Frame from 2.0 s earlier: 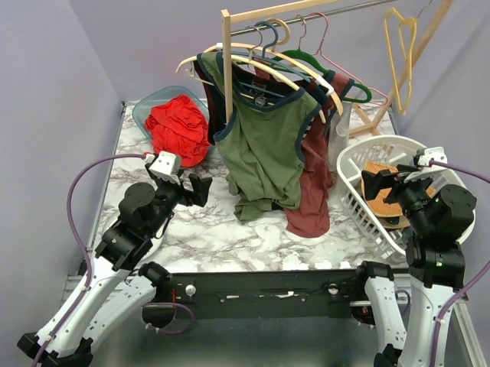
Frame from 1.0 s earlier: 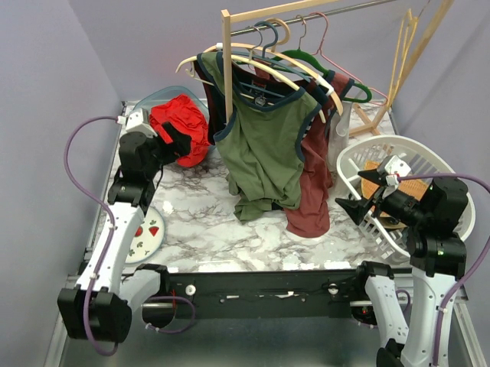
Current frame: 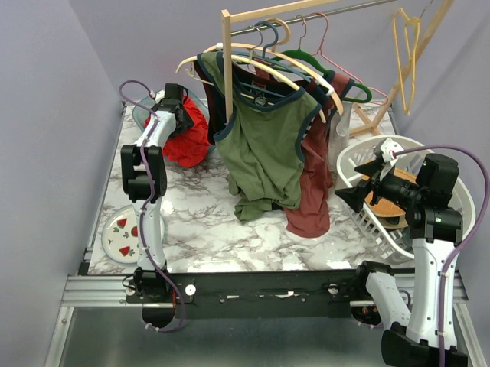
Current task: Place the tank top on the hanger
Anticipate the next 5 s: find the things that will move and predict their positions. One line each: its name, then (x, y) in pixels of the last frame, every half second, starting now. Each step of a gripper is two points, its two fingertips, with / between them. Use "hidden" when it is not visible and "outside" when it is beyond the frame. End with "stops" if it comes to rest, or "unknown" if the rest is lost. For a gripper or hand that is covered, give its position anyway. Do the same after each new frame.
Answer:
red tank top: (178, 130) (179, 129) (165, 111) (188, 111) (223, 137) (258, 207) (268, 229) stops
robot's left gripper: (172, 136)/(185, 128) (170, 118)/(170, 118) (122, 40)/(122, 40) (159, 13)/(159, 13) (201, 20)/(201, 20) (299, 126)/(299, 126) (262, 139)/(285, 155) (219, 214)/(241, 220) (216, 246)/(237, 251) (219, 257)/(240, 266) (221, 260)/(235, 266)
robot's right gripper: (336, 190)/(355, 169) (338, 188)/(357, 168) (340, 191)/(359, 169) (339, 194)/(358, 170) (336, 198)/(352, 171) (338, 199)/(355, 173) (329, 217)/(335, 188) (291, 259)/(283, 234) (283, 251)/(282, 247) (296, 225)/(296, 225) (308, 216)/(308, 216)

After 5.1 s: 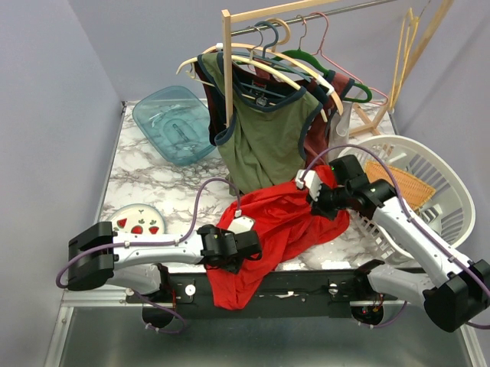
red tank top: (270, 230) (277, 225) (282, 219) stops
yellow hanger: (404, 54) (405, 54) (405, 55) (405, 55) (405, 55) (405, 54) (405, 49) (404, 54) (386, 83) (335, 123) (296, 181)
robot's left gripper: (222, 260)/(234, 266) (236, 238)/(236, 238) (229, 200)/(239, 203) (217, 168)/(241, 183) (209, 180)/(231, 197) (209, 178)/(231, 195) (209, 178)/(231, 195) (209, 178)/(231, 194) (213, 180)/(234, 197) (215, 198)/(235, 205) (218, 235)/(233, 239)
robot's right gripper: (311, 212)/(311, 212) (320, 187)/(320, 187) (325, 182)/(327, 179) (361, 137)/(382, 118) (400, 66)/(430, 64) (402, 67)/(412, 68) (412, 63)/(412, 63) (412, 68)/(412, 68) (420, 114)/(420, 114) (371, 174)/(371, 174) (338, 205)/(338, 205)

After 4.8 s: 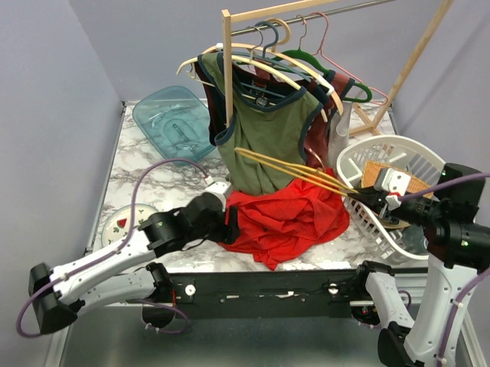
yellow hanger: (299, 171) (291, 199) (291, 206) (287, 214) (283, 216) (279, 214) (275, 207) (274, 205) (274, 204) (261, 197) (254, 202)
robot's left gripper: (222, 227)/(240, 232) (217, 232)/(229, 234) (225, 231)/(225, 231) (216, 220)/(216, 220) (216, 219)/(216, 219) (220, 216)/(220, 216) (206, 212)/(206, 212) (204, 204)/(204, 204) (198, 204)/(198, 204) (208, 199)/(208, 199) (206, 193)/(222, 199)
robot's right gripper: (350, 190)/(350, 190) (338, 209)/(338, 209) (338, 212)/(338, 212) (331, 220)/(331, 220) (328, 219)/(328, 219) (313, 221)/(313, 221) (308, 203)/(308, 203) (301, 203)/(301, 203) (309, 206)/(309, 206) (289, 201)/(289, 201) (279, 196)/(279, 196)

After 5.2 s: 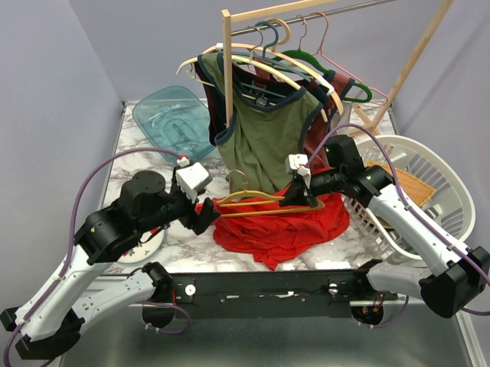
yellow hanger: (253, 206) (250, 222) (251, 222) (251, 214) (249, 204) (246, 196) (246, 191) (246, 184) (245, 178) (249, 184) (254, 196)
robot's left gripper: (204, 192)/(221, 213) (226, 206)/(231, 227) (234, 227)/(234, 227) (239, 226)/(239, 226) (230, 211)/(230, 211) (231, 207)/(231, 207) (230, 205)/(230, 205) (228, 199)/(228, 199) (224, 193)/(224, 193) (228, 200)/(228, 200) (230, 208)/(230, 208)
robot's right gripper: (279, 203)/(279, 203) (283, 215)/(283, 215) (284, 219)/(283, 214) (280, 213)/(268, 186) (304, 234)/(297, 206) (292, 235)/(294, 213) (292, 218)/(296, 203) (298, 215)/(303, 203) (309, 210)/(313, 202) (324, 181)/(324, 181) (331, 163)/(331, 163)

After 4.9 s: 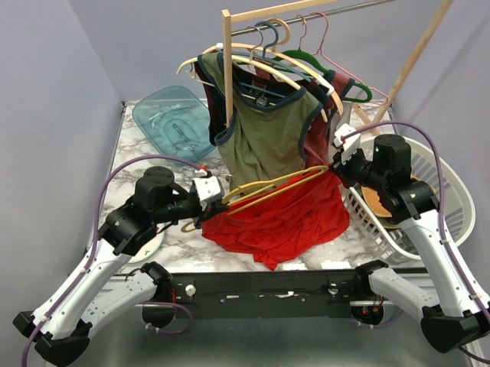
yellow hanger: (254, 196) (254, 197) (262, 199) (269, 202) (269, 209) (272, 213) (277, 224) (279, 226) (281, 220) stops
robot's left gripper: (230, 206)/(230, 206) (230, 205)/(230, 205) (241, 207)/(241, 207) (250, 205)/(250, 205) (250, 211)/(250, 211) (252, 216)/(252, 216) (242, 191)/(245, 220) (254, 169)/(259, 201) (264, 191)/(264, 191) (260, 171)/(262, 205) (273, 177)/(272, 200)
robot's right gripper: (330, 166)/(330, 166) (330, 165)/(330, 165) (320, 158)/(320, 158) (299, 175)/(301, 167) (317, 216)/(318, 184) (311, 219)/(309, 208) (314, 224)/(314, 224) (315, 227)/(315, 227) (315, 225)/(315, 225) stops

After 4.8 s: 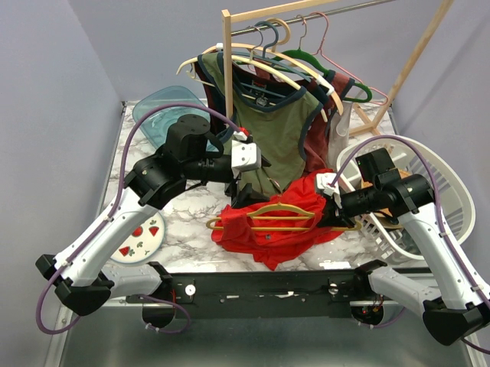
red tank top: (282, 220) (282, 220) (282, 217) (292, 195) (296, 185) (296, 186) (301, 182) (341, 146) (388, 127) (402, 126) (399, 133)
yellow hanger: (281, 219) (282, 217) (290, 202) (314, 149) (322, 131) (323, 132) (331, 132) (382, 91) (467, 52) (487, 43) (471, 65)
robot's left gripper: (269, 165)/(270, 198) (270, 187)/(270, 196) (254, 167)/(258, 203) (228, 171)/(241, 201) (254, 205)/(267, 229) (257, 225)/(271, 244) (264, 238)/(264, 238) (294, 176)/(294, 176) (357, 127)/(357, 127) (366, 104)/(366, 104) (381, 121)/(381, 121)
robot's right gripper: (317, 223)/(317, 223) (317, 223)/(317, 223) (323, 220)/(323, 220) (359, 176)/(359, 176) (365, 149)/(365, 149) (362, 156)/(362, 156) (366, 156)/(366, 156) (398, 143)/(398, 143) (467, 107)/(467, 107) (483, 107)/(483, 107) (480, 125)/(480, 125)

